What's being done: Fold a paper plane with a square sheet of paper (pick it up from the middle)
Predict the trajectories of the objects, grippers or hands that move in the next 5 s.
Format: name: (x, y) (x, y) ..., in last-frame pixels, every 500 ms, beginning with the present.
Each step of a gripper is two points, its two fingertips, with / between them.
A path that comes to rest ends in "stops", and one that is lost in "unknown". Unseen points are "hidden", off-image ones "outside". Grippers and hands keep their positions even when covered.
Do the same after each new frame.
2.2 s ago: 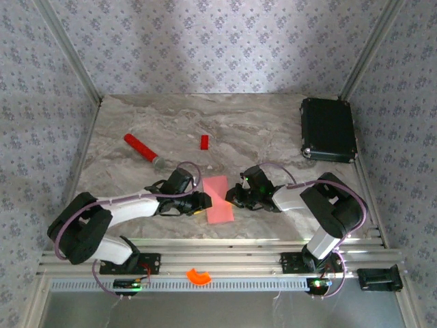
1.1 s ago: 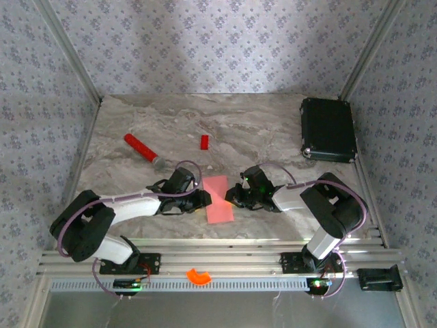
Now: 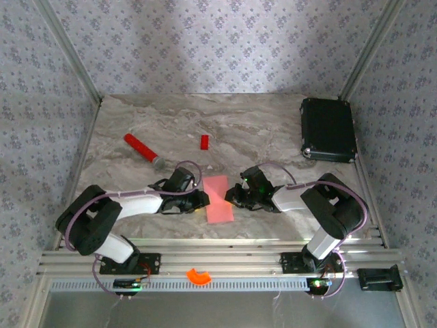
robot's left gripper: (204, 205)/(209, 203) (208, 199)/(212, 197) (209, 196)/(209, 196) (207, 193)/(207, 193) (207, 195)/(207, 195) (207, 195)/(207, 195) (206, 197)/(206, 197) (194, 198)/(204, 191) (191, 198)/(202, 190) (189, 200)/(200, 192) (187, 200)/(199, 192)
robot's right gripper: (225, 199)/(226, 200) (225, 199)/(226, 200) (221, 195)/(228, 197) (209, 219)/(219, 209) (213, 212)/(220, 204) (214, 209)/(218, 205) (214, 209)/(215, 209) (212, 210)/(212, 210) stops

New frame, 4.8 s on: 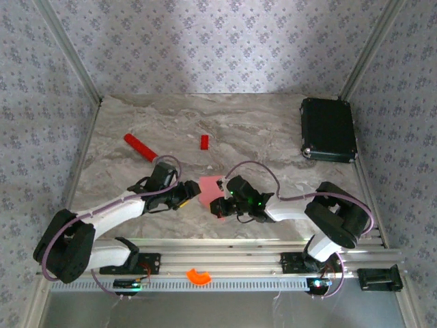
robot's left gripper: (188, 200)/(199, 192) (187, 201)/(199, 193) (187, 201)/(198, 193) (187, 201)/(198, 193) (187, 201)/(198, 193) (187, 202)/(198, 194) (187, 202)/(199, 194) (194, 195)/(200, 191) (206, 190)/(209, 188) (210, 197)/(210, 197) (209, 198)/(209, 197)
robot's right gripper: (210, 208)/(210, 208) (211, 206)/(211, 206) (212, 204)/(212, 204) (214, 204)/(214, 204) (214, 204)/(214, 204) (214, 203)/(214, 203) (216, 203)/(217, 203) (212, 206)/(213, 206) (207, 217)/(207, 217) (208, 215)/(209, 215) (210, 211)/(210, 211)

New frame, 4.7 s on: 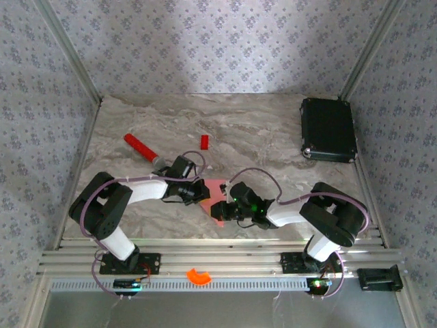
robot's left gripper: (209, 198)/(210, 197) (209, 198)/(209, 197) (216, 180)/(217, 180) (215, 192)/(215, 192) (215, 192)/(215, 192) (215, 192)/(215, 192) (215, 192)/(215, 192) (215, 193)/(215, 193) (215, 187)/(218, 186) (217, 199)/(218, 199) (216, 202)/(216, 202)
robot's right gripper: (210, 212)/(210, 212) (212, 210)/(212, 210) (214, 212)/(214, 212) (216, 209)/(216, 209) (219, 206)/(219, 206) stops

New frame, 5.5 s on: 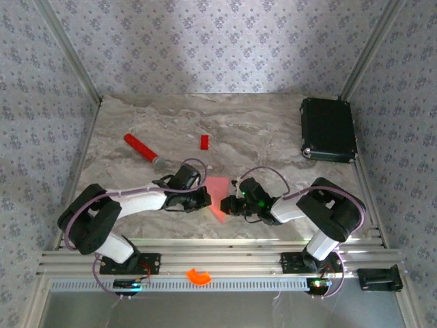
robot's right gripper: (220, 206)/(220, 206) (219, 206)/(220, 206) (222, 193)/(228, 194) (213, 208)/(214, 208) (227, 220)/(228, 220) (217, 208)/(217, 208) (217, 220)/(218, 220) (224, 222)/(224, 222) (218, 221)/(219, 221) (222, 222)/(222, 222) (220, 218)/(220, 218)

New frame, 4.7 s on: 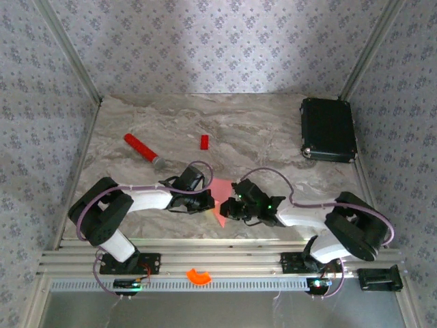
robot's left gripper: (213, 206)/(213, 206) (213, 202)/(213, 202) (209, 203)/(209, 203) (196, 193)/(196, 193) (212, 203)/(212, 203) (198, 196)/(198, 196) (209, 202)/(209, 202) (212, 205)/(212, 205) stops
robot's right gripper: (220, 212)/(221, 212) (219, 218)/(219, 218) (219, 218)/(219, 218) (219, 218)/(219, 218) (219, 218)/(219, 218) (219, 218)/(219, 218) (222, 217)/(222, 217) (223, 217)/(223, 217) (219, 218)/(220, 218) (227, 223)/(228, 223) (223, 215)/(224, 215)

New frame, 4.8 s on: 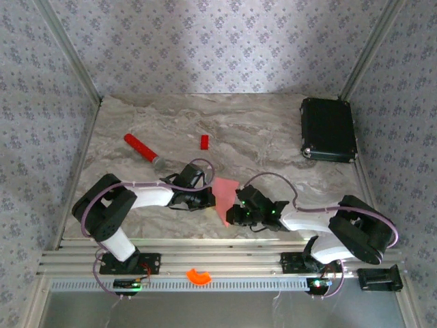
robot's left gripper: (214, 204)/(214, 204) (216, 204)/(216, 204) (216, 203)/(216, 203) (216, 203)/(216, 203) (215, 203)/(215, 203) (210, 201)/(210, 201) (202, 199)/(204, 198) (196, 200)/(200, 198) (197, 201)/(205, 197) (202, 205)/(210, 200) (206, 199)/(215, 193)
robot's right gripper: (227, 218)/(228, 218) (221, 217)/(221, 218) (223, 218)/(224, 218) (231, 210)/(234, 211) (236, 207)/(240, 208) (235, 209)/(241, 210) (231, 208)/(237, 209) (228, 207)/(234, 209) (227, 205)/(233, 207) (225, 205)/(227, 206) (233, 205)/(234, 205)

